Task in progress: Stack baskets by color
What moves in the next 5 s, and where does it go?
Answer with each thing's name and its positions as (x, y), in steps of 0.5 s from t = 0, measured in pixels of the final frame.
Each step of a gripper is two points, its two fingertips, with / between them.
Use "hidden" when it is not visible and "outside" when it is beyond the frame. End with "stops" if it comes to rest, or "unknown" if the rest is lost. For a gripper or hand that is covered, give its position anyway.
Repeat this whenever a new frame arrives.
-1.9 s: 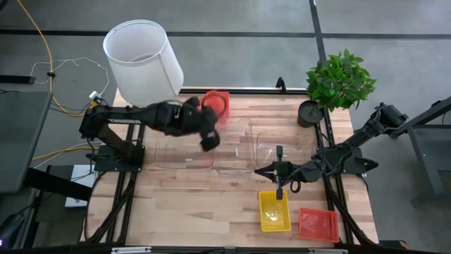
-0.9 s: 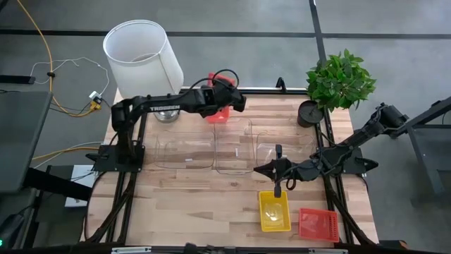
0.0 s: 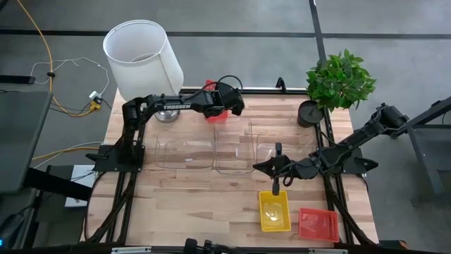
red plastic basket: (217, 97) (216, 102) (216, 105) (217, 107) stops
robot's left gripper: (224, 99)/(224, 99) (226, 104)/(226, 104) (225, 105)/(226, 105) (224, 105)/(227, 106) (225, 103)/(231, 106) (224, 103)/(224, 103) (226, 102)/(226, 102) (225, 104)/(225, 104) (227, 101)/(227, 101) (216, 108)/(216, 108) (198, 148)/(198, 148)

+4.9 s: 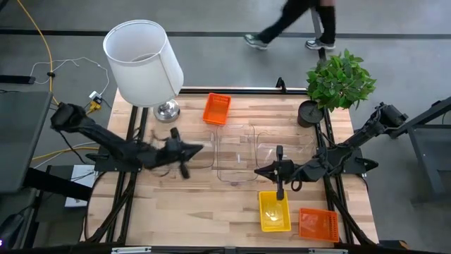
red plastic basket: (319, 225) (319, 225) (319, 225) (319, 225) (318, 225) (317, 229) (278, 214) (245, 176) (225, 141) (214, 111) (214, 104)
robot's left gripper: (203, 145)/(203, 145) (196, 150)/(196, 150) (196, 152)/(196, 152) (196, 152)/(196, 152) (196, 152)/(196, 152) (196, 152)/(196, 152) (196, 152)/(196, 152) (194, 158)/(194, 158) (193, 164)/(193, 164) stops
robot's right gripper: (254, 172)/(254, 172) (252, 171)/(252, 170) (284, 206)/(286, 198) (313, 216)/(315, 209) (316, 209)/(317, 202) (321, 211)/(321, 211) (279, 206)/(279, 206) (248, 164)/(248, 164) (232, 132)/(232, 132) (222, 102)/(222, 102) (221, 99)/(221, 99)

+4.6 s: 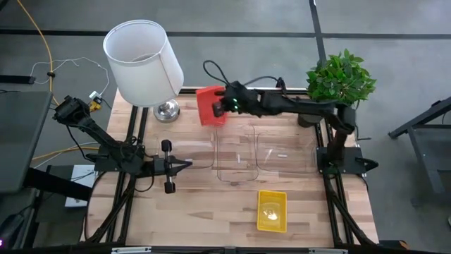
clear plastic container: (285, 152) (285, 152) (285, 152) (285, 152) (285, 152) (285, 152) (285, 152) (285, 152) (285, 152) (287, 156) (289, 162)
robot's right gripper: (220, 101)/(220, 101) (223, 98)/(223, 98) (225, 103)/(225, 103) (227, 106)/(227, 106) (225, 107)/(227, 106) (226, 107)/(234, 101) (256, 122)/(261, 113) (272, 150)/(276, 142) (285, 168)/(285, 159) (285, 176)/(285, 167) (287, 181)/(287, 172)

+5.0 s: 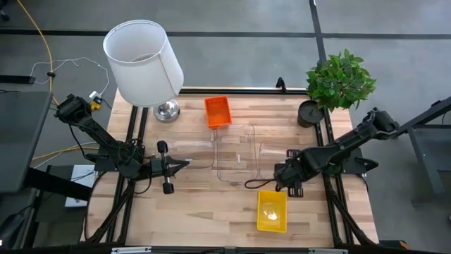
robot's right gripper: (287, 181)/(287, 172) (288, 182)/(287, 172) (290, 181)/(290, 171) (294, 193)/(295, 183) (296, 192)/(296, 183) (297, 186)/(297, 185) (286, 184)/(286, 183) (293, 191)/(295, 182) (297, 192)/(299, 181) (300, 187)/(300, 185) (297, 186)/(297, 186)

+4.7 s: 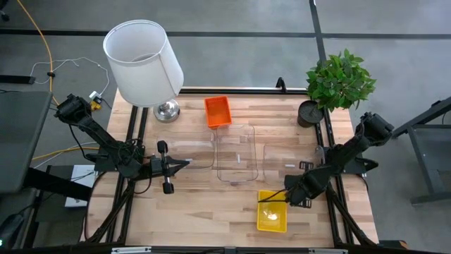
clear plastic container: (237, 152) (237, 152) (237, 152) (236, 152) (243, 151) (257, 150) (268, 149) (272, 149) (273, 149) (271, 147) (269, 146)
clear plastic container: (294, 164) (276, 153) (257, 142) (257, 142) (262, 142) (270, 140) (278, 139) (280, 137) (278, 139) (273, 140) (271, 141)
robot's right gripper: (301, 186)/(301, 186) (287, 186)/(287, 186) (241, 175)/(241, 175) (228, 172)/(228, 172) (236, 170)/(236, 170) (246, 168)/(246, 168) (260, 165)/(260, 165) (264, 164)/(264, 164) (268, 167)/(268, 167) (266, 163)/(266, 163) (264, 164)/(267, 160)

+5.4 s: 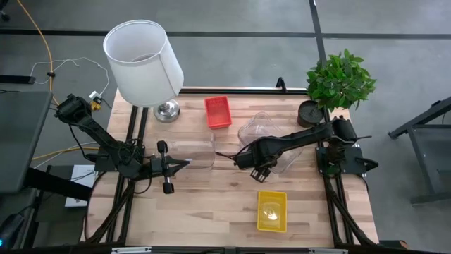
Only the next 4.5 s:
clear plastic container: (185, 150) (185, 150) (185, 150) (185, 150) (185, 150) (185, 150) (185, 149) (185, 149) (188, 146) (192, 139)
robot's left gripper: (189, 162)/(189, 162) (189, 163)/(189, 163) (190, 166)/(190, 166) (190, 166)/(190, 166) (190, 163)/(190, 163) (193, 162)/(195, 173) (185, 157)/(187, 169) (186, 161)/(185, 170) (183, 166)/(183, 166) (189, 159)/(189, 159)
robot's right gripper: (267, 168)/(273, 158) (271, 164)/(277, 153) (278, 168)/(284, 157) (257, 167)/(260, 154) (271, 153)/(272, 141) (273, 162)/(273, 149) (271, 164)/(271, 151) (271, 164)/(271, 152) (271, 165)/(272, 153) (276, 175)/(272, 162)

